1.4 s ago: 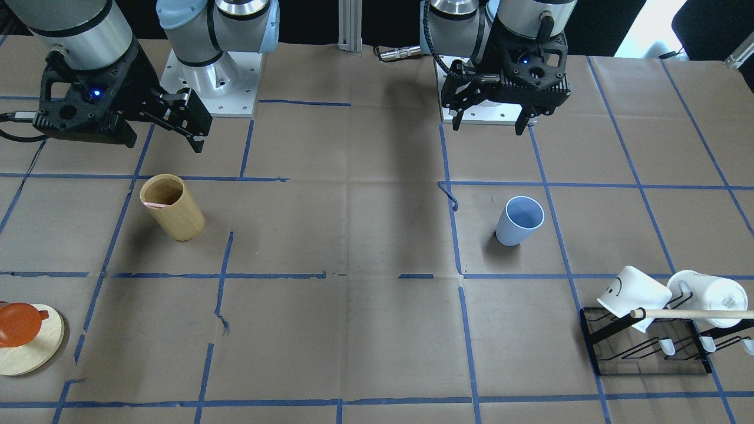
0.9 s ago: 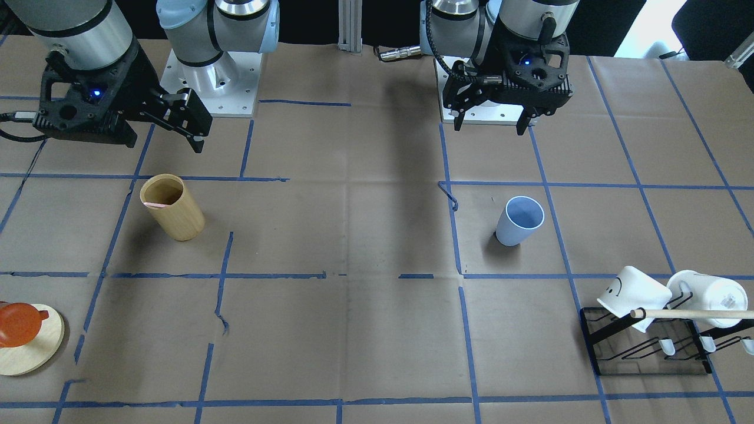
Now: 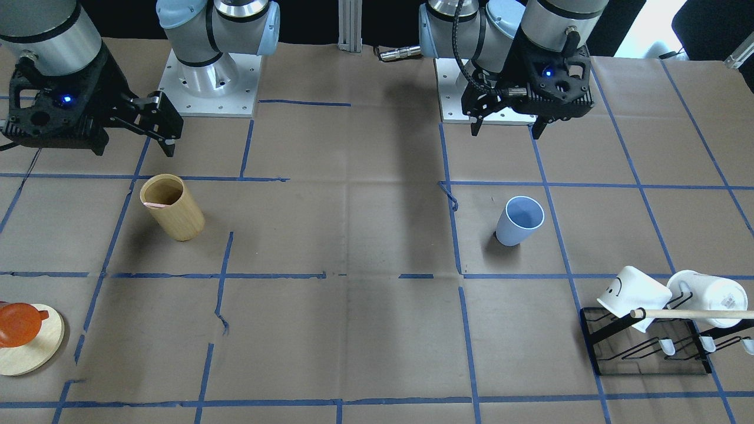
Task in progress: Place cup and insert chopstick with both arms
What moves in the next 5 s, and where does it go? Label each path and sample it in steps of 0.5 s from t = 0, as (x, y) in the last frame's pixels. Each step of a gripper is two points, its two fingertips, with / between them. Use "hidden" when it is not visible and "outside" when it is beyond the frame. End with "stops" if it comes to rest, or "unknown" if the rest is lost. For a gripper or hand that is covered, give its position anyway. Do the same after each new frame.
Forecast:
light blue cup: (518, 221) (518, 221) (518, 221) (518, 221) (480, 237) (427, 252) (369, 257) (354, 257) (345, 257) stops
pink chopstick: (165, 208) (165, 208) (165, 208) (165, 208) (165, 208) (164, 208) (153, 198) (137, 181) (147, 171) (189, 198) hidden
robot's left gripper: (530, 137)/(475, 134) (540, 183)/(494, 180) (520, 213)/(483, 210) (500, 218)/(496, 218) (496, 227)/(493, 227) (410, 251)/(407, 251) (341, 258)/(339, 259) (338, 254)/(324, 256) (384, 224)/(336, 227) (474, 156)/(418, 155) (501, 144)/(443, 140)
robot's right gripper: (171, 152)/(106, 150) (147, 171)/(83, 171) (164, 194)/(105, 197) (178, 201)/(123, 203) (174, 203)/(136, 204) (160, 204)/(150, 204) (130, 200)/(126, 200) (102, 176)/(98, 176) (122, 173)/(118, 173) (160, 195)/(156, 194) (263, 249)/(259, 248)

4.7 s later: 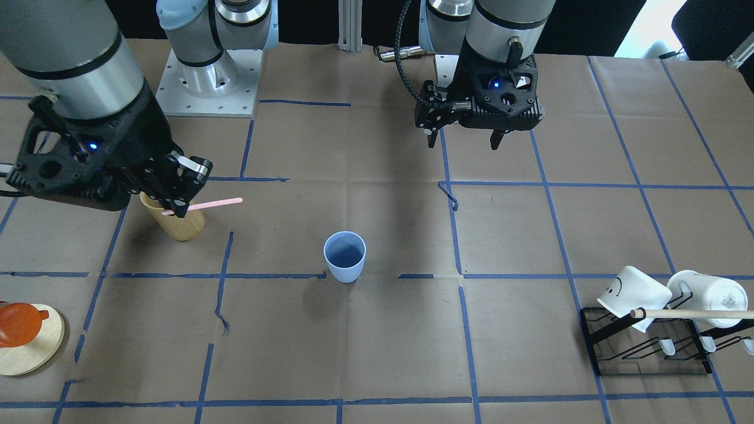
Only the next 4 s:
pink chopstick: (203, 206) hidden hidden hidden hidden hidden hidden hidden (339, 267)
robot's left gripper: (488, 147)/(431, 145) (504, 143)/(446, 140) (521, 139)/(462, 137) stops
robot's right gripper: (184, 212)/(180, 211) (292, 258)/(289, 257) (321, 279)/(318, 278) (338, 283)/(334, 283) (337, 278)/(333, 277) (349, 278)/(316, 273) (286, 241)/(224, 229) (199, 181)/(137, 170) (191, 175)/(131, 164)

